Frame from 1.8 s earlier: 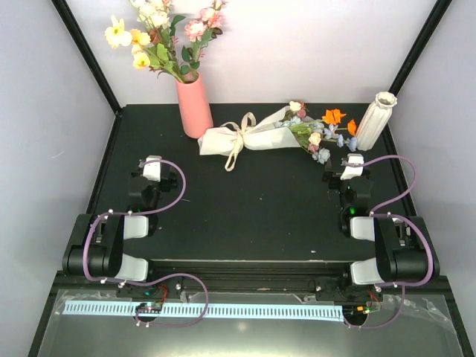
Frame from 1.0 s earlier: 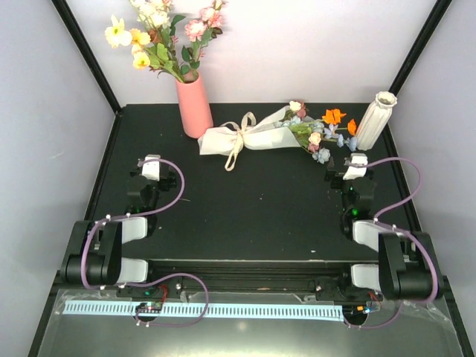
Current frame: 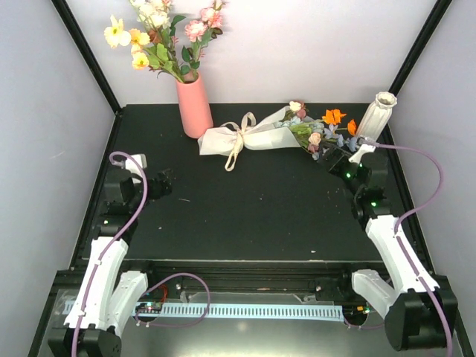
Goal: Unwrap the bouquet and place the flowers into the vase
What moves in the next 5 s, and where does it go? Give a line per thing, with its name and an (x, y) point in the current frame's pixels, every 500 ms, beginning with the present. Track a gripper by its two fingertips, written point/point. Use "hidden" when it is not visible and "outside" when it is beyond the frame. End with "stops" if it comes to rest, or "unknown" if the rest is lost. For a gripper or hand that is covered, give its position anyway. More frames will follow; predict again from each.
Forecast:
bunch of orange and blue flowers: (316, 132) (316, 132) (316, 132) (316, 132) (315, 132) (312, 134) (310, 135) (306, 135) (282, 135) (266, 139) (263, 141)
white wrapping paper: (250, 135) (250, 135) (250, 135) (249, 135) (251, 146) (255, 167) (256, 177) (254, 178) (249, 193) (251, 206) (254, 209)
cream ribbon: (238, 139) (238, 139) (238, 139) (237, 140) (239, 151) (246, 170) (251, 178) (250, 180) (243, 194) (247, 210) (251, 216)
robot's left gripper: (144, 175)/(170, 171) (161, 185)/(185, 184) (165, 186)/(189, 187) (166, 186)/(190, 188) (166, 187)/(190, 189) (177, 190)/(198, 192) (209, 188)/(227, 194) (228, 189)/(234, 190) (230, 217)/(230, 217) (239, 234)/(248, 237) (215, 207)/(230, 220)
robot's right gripper: (321, 143)/(341, 153) (272, 142)/(295, 153) (234, 132)/(254, 140) (227, 145)/(242, 152) (236, 157)/(238, 158) (250, 193)/(265, 196) (271, 181)/(292, 189) (264, 167)/(277, 175) (263, 168)/(270, 171) (264, 171)/(272, 173) (268, 167)/(282, 168)

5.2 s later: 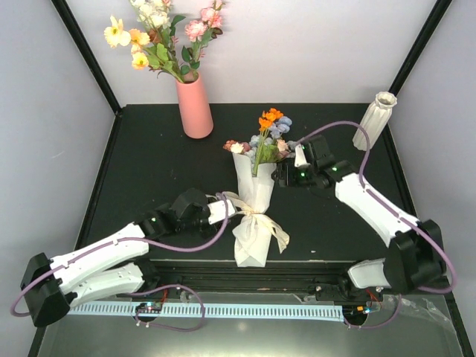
bunch of orange and blue flowers: (263, 141) (263, 141) (263, 141) (264, 139) (270, 127) (270, 126) (270, 126) (270, 126) (270, 125) (268, 123) (255, 125)
white wrapping paper: (254, 209) (254, 209) (254, 209) (257, 206) (271, 192) (271, 190) (271, 190) (271, 190) (270, 189) (267, 186) (261, 189)
cream ribbon: (251, 216) (251, 216) (251, 216) (253, 213) (265, 202) (263, 200) (263, 200) (263, 200) (263, 200) (262, 199) (257, 198)
robot's left gripper: (222, 207)/(229, 221) (230, 210)/(232, 223) (238, 206)/(239, 216) (246, 210)/(246, 211) (263, 190)/(264, 191) (247, 202)/(251, 212) (250, 198)/(254, 208) (257, 199)/(257, 200) (260, 204)/(261, 204) (262, 204)/(262, 204) (251, 199)/(251, 199)
robot's right gripper: (272, 176)/(290, 176) (276, 190)/(293, 190) (276, 189)/(292, 189) (278, 192)/(294, 191) (281, 191)/(298, 191) (284, 197)/(301, 197) (283, 200)/(300, 201) (276, 213)/(295, 217) (268, 217)/(288, 221) (271, 216)/(281, 217) (276, 217)/(276, 217)

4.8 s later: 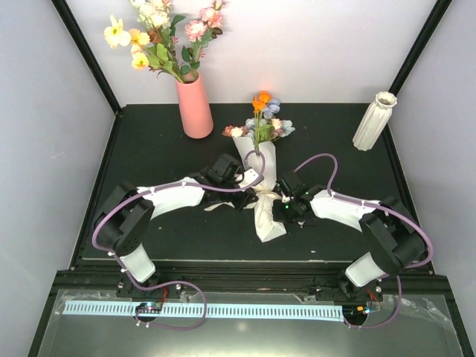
bunch of orange and blue flowers: (260, 123) (243, 127) (248, 128) (250, 126) (250, 125) (250, 125) (250, 124) (249, 123) (249, 123) (252, 124) (270, 130)
white wrapping paper: (263, 187) (257, 193) (260, 193) (257, 190) (256, 189) (250, 188) (242, 187) (235, 186) (235, 186) (236, 186) (239, 186)
cream ribbon: (259, 199) (253, 197) (252, 194) (240, 189) (226, 185) (218, 185) (213, 186) (208, 187) (208, 187) (209, 187) (212, 187)
robot's left gripper: (257, 200)/(257, 200) (239, 193)/(239, 193) (222, 185)/(222, 185) (201, 176)/(201, 176) (170, 164)/(171, 164) (154, 161)/(155, 161) (156, 162)/(162, 162) (146, 166)/(173, 162) (195, 201)/(214, 199) (214, 218)/(233, 219) (220, 222)/(236, 224)
robot's right gripper: (275, 217)/(277, 217) (276, 218)/(276, 218) (277, 220)/(277, 220) (274, 217)/(274, 217) (271, 216)/(271, 216) (270, 216)/(270, 216) (241, 211)/(249, 213) (238, 210)/(252, 210) (241, 177)/(261, 176) (234, 172)/(252, 171) (245, 179)/(254, 179)

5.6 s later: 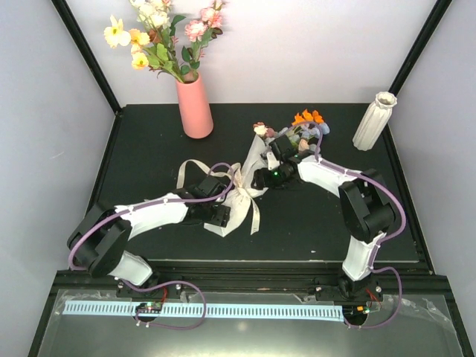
bunch of orange and blue flowers: (292, 137) (292, 137) (292, 137) (293, 135) (293, 135) (292, 134) (284, 133) (275, 132) stops
cream ribbon: (216, 187) (216, 187) (216, 187) (217, 187) (217, 187) (216, 186) (217, 183) (227, 179) (245, 179) (234, 182) (214, 182)
robot's left gripper: (209, 214)/(228, 218) (205, 209)/(227, 215) (208, 203)/(229, 210) (215, 203)/(231, 209) (218, 205)/(227, 207) (221, 206)/(224, 207) (224, 210)/(225, 210) (222, 214)/(222, 214) (223, 216)/(224, 215) (216, 214)/(230, 214) (186, 201)/(213, 200)
robot's right gripper: (252, 186)/(268, 186) (254, 194)/(270, 191) (247, 207)/(262, 202) (250, 203)/(259, 201) (251, 203)/(259, 201) (251, 205)/(251, 205) (255, 188)/(255, 188) (270, 172)/(270, 172) (316, 155)/(316, 155) (287, 158)/(287, 158) (222, 158)/(222, 158)

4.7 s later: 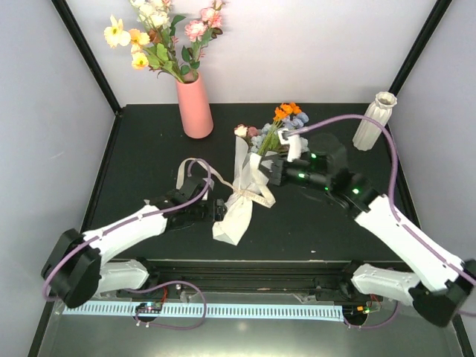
bunch of orange and blue flowers: (273, 132) (273, 132) (273, 132) (273, 132) (273, 132) (273, 132) (274, 132) (274, 132) (272, 132) (276, 133) (293, 145)
cream ribbon: (229, 183) (209, 185) (202, 193) (203, 200) stops
robot's left gripper: (205, 210)/(226, 210) (163, 190)/(193, 186) (142, 195)/(171, 189) (169, 197)/(193, 197) (196, 203)/(218, 208) (210, 206)/(225, 210) (210, 205)/(221, 208) (216, 208)/(218, 209) (216, 209)/(218, 209) (216, 210)/(218, 210) (210, 208)/(211, 208)
robot's right gripper: (254, 162)/(254, 162) (196, 158)/(196, 158) (177, 175)/(187, 173) (216, 171)/(230, 164) (262, 195)/(275, 185) (248, 197)/(255, 189) (242, 192)/(246, 187) (247, 198)/(249, 195) (241, 194)/(245, 190) (244, 194)/(244, 194) (252, 200)/(252, 200)

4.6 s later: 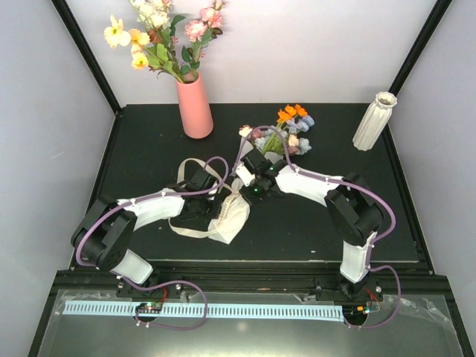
bunch of orange and blue flowers: (278, 134) (298, 149) stops
white wrapping paper: (241, 189) (245, 193) (241, 196) (242, 198) stops
cream ribbon: (201, 201) (204, 202) (208, 202) (211, 201) (215, 201) (215, 201) (219, 202) (227, 205) (230, 209) stops
robot's left gripper: (215, 210)/(217, 211) (209, 207)/(210, 207) (207, 208)/(209, 208) (211, 205)/(213, 206) (205, 202)/(216, 204) (204, 203)/(217, 205) (203, 198)/(217, 201) (215, 196)/(230, 199) (212, 198)/(227, 201) (189, 196)/(207, 200) (189, 195)/(207, 200)
robot's right gripper: (245, 195)/(245, 195) (253, 200)/(253, 200) (258, 209)/(260, 207) (249, 207)/(255, 203) (244, 199)/(251, 195) (239, 199)/(243, 197) (246, 194)/(246, 194) (265, 219)/(269, 217) (246, 205)/(257, 199) (229, 205)/(237, 201) (233, 204)/(233, 204)

